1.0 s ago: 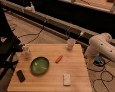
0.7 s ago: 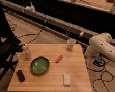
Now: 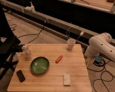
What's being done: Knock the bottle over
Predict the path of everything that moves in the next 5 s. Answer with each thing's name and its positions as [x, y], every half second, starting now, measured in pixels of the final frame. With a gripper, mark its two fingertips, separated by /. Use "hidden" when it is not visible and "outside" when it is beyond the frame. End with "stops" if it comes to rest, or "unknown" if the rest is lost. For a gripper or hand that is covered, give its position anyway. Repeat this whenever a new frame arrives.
robot's right gripper: [89, 65]/[86, 55] [89, 65]/[86, 55] [88, 62]/[87, 58] [84, 57]/[84, 56] [70, 53]/[70, 52] [58, 50]/[58, 49] [58, 50]/[58, 49] [50, 51]/[50, 51] [42, 51]/[42, 50] [32, 49]/[32, 48] [30, 49]/[30, 48]

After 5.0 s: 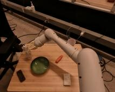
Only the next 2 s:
robot's right gripper: [30, 49]/[30, 48] [31, 46]/[31, 45] [30, 44]/[30, 43] [24, 45]/[24, 45] [23, 49]/[22, 48]

